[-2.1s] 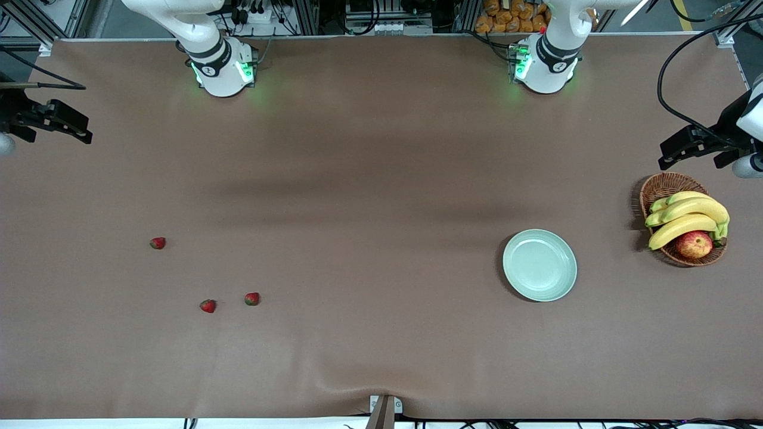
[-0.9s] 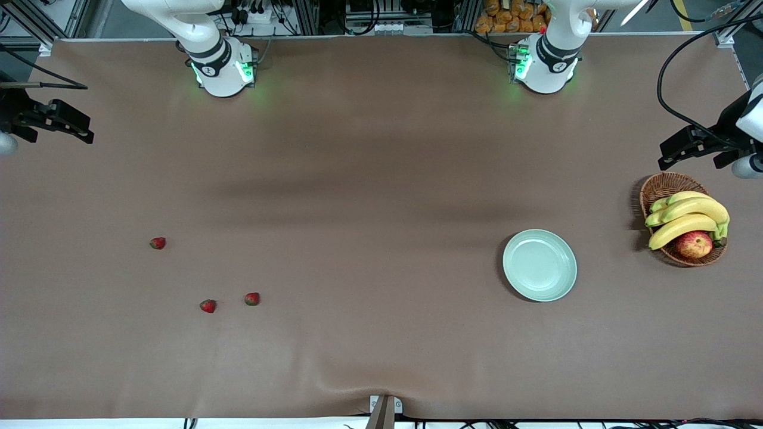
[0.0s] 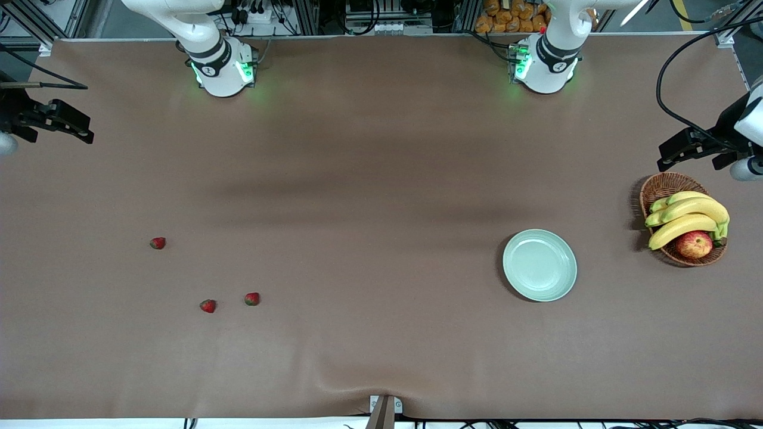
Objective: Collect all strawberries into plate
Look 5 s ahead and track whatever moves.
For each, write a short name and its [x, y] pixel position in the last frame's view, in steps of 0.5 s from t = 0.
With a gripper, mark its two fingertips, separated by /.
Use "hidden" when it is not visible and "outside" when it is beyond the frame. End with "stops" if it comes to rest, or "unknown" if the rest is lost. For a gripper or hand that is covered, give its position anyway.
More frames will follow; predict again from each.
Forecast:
robot's left gripper: [661, 168]/[712, 166] [661, 170]/[712, 167] [659, 170]/[710, 168] [661, 170]/[711, 168] [661, 171]/[711, 168] [659, 172]/[709, 170] [653, 175]/[701, 173] stops
robot's right gripper: [39, 138]/[91, 139] [39, 138]/[91, 139] [39, 138]/[91, 139] [49, 149]/[99, 148] [87, 223]/[130, 222] [154, 272]/[193, 268] [185, 295]/[220, 290] [225, 296]/[257, 296] [232, 298]/[262, 299] [235, 298]/[261, 300] [244, 299]/[255, 300]

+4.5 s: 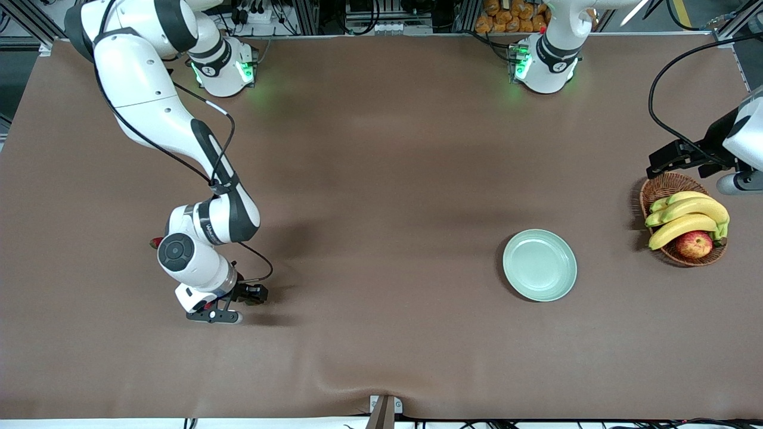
robot's left gripper: [650, 176]/[698, 174] [650, 176]/[697, 174] [650, 176]/[697, 174] [649, 176]/[697, 174] [646, 177]/[693, 176] [639, 181]/[686, 179] [616, 188]/[661, 189] [588, 191]/[631, 194] [544, 192]/[585, 195] [482, 198]/[521, 202] [434, 199]/[470, 203]
robot's right gripper: [235, 298]/[261, 300] [244, 299]/[255, 300] [245, 298]/[255, 298] [279, 261]/[291, 260] [360, 207]/[372, 203] [393, 216]/[403, 212] [405, 209]/[414, 206] [394, 214]/[421, 206] [341, 234]/[375, 230] [250, 275]/[285, 276] [212, 301]/[247, 291]

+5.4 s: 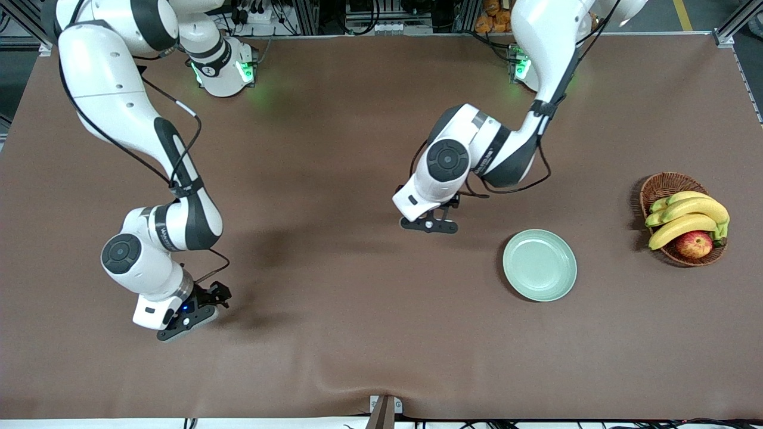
red strawberry: hidden hidden hidden hidden hidden hidden hidden hidden hidden [287, 279] [338, 258]
robot's left gripper: [407, 201]/[441, 205] [398, 201]/[429, 204] [396, 207]/[423, 209] [398, 203]/[420, 205] [400, 207]/[421, 209] [403, 208]/[417, 209] [408, 211]/[419, 212] [439, 226]/[450, 225] [495, 247]/[507, 247] [531, 257]/[543, 258] [543, 264]/[555, 265]
robot's right gripper: [192, 323]/[224, 306] [184, 325]/[216, 308] [189, 319]/[219, 301] [190, 317]/[220, 300] [190, 317]/[220, 299] [187, 318]/[217, 300] [196, 315]/[212, 305] [205, 314]/[215, 308] [234, 301]/[243, 293] [284, 283]/[291, 273] [337, 262]/[342, 251]

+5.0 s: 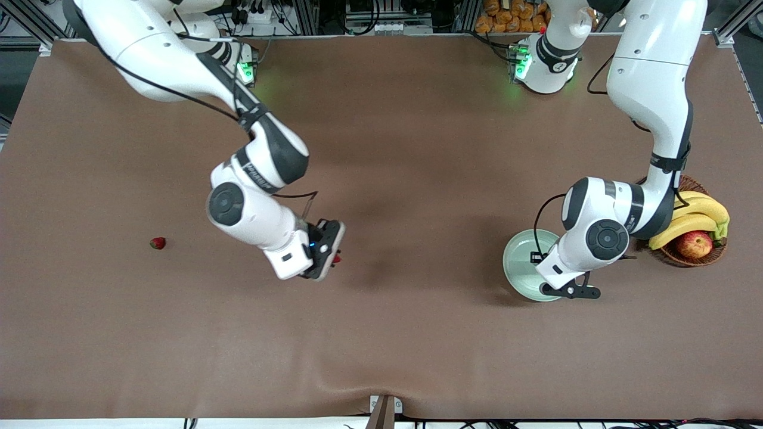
red strawberry: [335, 259] [388, 244] [393, 250] [391, 253] [391, 253] [391, 253] [391, 253] [391, 253] hidden hidden hidden
robot's left gripper: [543, 264]/[555, 265] [531, 262]/[562, 264] [528, 263]/[562, 265] [527, 264]/[561, 266] [516, 264]/[550, 267] [493, 263]/[528, 267] [442, 259]/[476, 263] [404, 258]/[437, 263] [381, 255]/[411, 261] [377, 252]/[401, 258] [377, 250]/[398, 256]
robot's right gripper: [333, 263]/[338, 252] [386, 249]/[389, 238] [391, 256]/[395, 246] [389, 259]/[393, 248] [382, 272]/[393, 243] [343, 285]/[358, 253] [299, 291]/[317, 259] [280, 284]/[305, 256] [253, 271]/[284, 250] [182, 253]/[218, 246] [140, 242]/[175, 243]

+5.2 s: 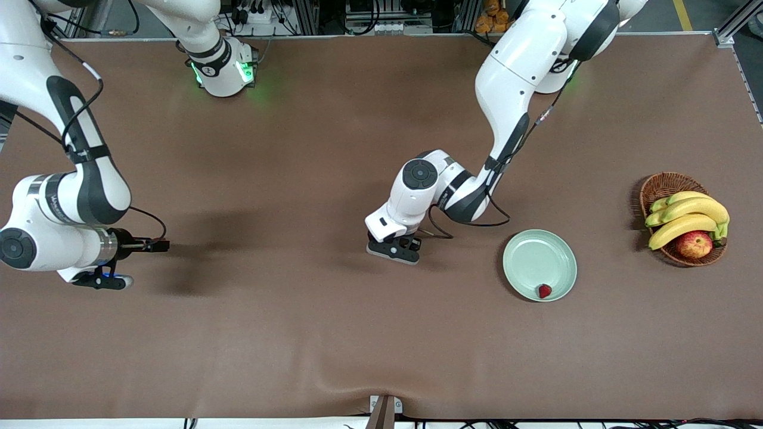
red strawberry: hidden [157, 243] [157, 243] [157, 243] hidden hidden [200, 259] hidden hidden [383, 262] [393, 266]
robot's left gripper: [379, 251]/[396, 256] [382, 252]/[396, 256] [384, 254]/[395, 257] [406, 261]/[417, 264] [464, 266]/[475, 269] [520, 252]/[532, 255] [528, 255]/[540, 257] [519, 256]/[551, 262] [518, 260]/[552, 267] [508, 259]/[542, 266] [480, 253]/[514, 259]
robot's right gripper: [134, 241]/[166, 244] [139, 240]/[169, 244] [140, 240]/[168, 244] [140, 240]/[168, 243] [149, 238]/[165, 239] [163, 242]/[172, 242] [202, 257]/[212, 254] [282, 267]/[291, 260] [357, 253]/[364, 245] [365, 254]/[376, 240] [342, 276]/[365, 253]

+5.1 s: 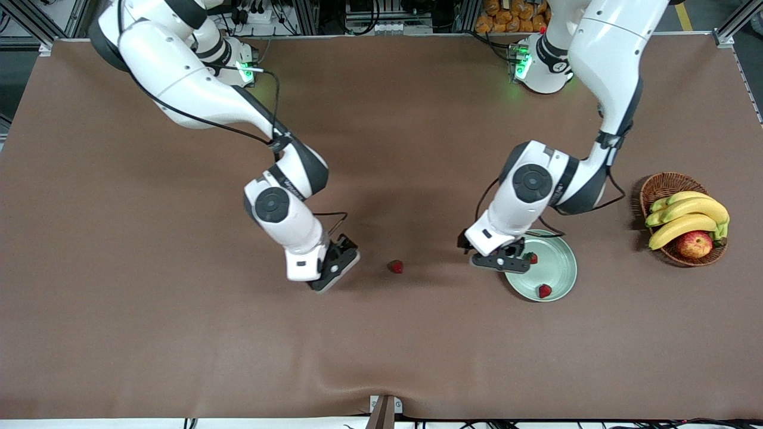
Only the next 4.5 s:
robot's left gripper: [467, 252]/[501, 257] [427, 261]/[460, 263] [399, 255]/[433, 259] [388, 260]/[421, 266] [386, 263]/[415, 271] [382, 260]/[405, 269] [381, 263]/[402, 273] [382, 271]/[402, 280] [382, 271]/[398, 279] [384, 272]/[396, 278]
robot's right gripper: [327, 284]/[352, 260] [275, 298]/[305, 276] [197, 294]/[234, 277] [127, 245]/[171, 234] [88, 194]/[131, 189] [65, 170]/[109, 168] [45, 155]/[90, 158] stops

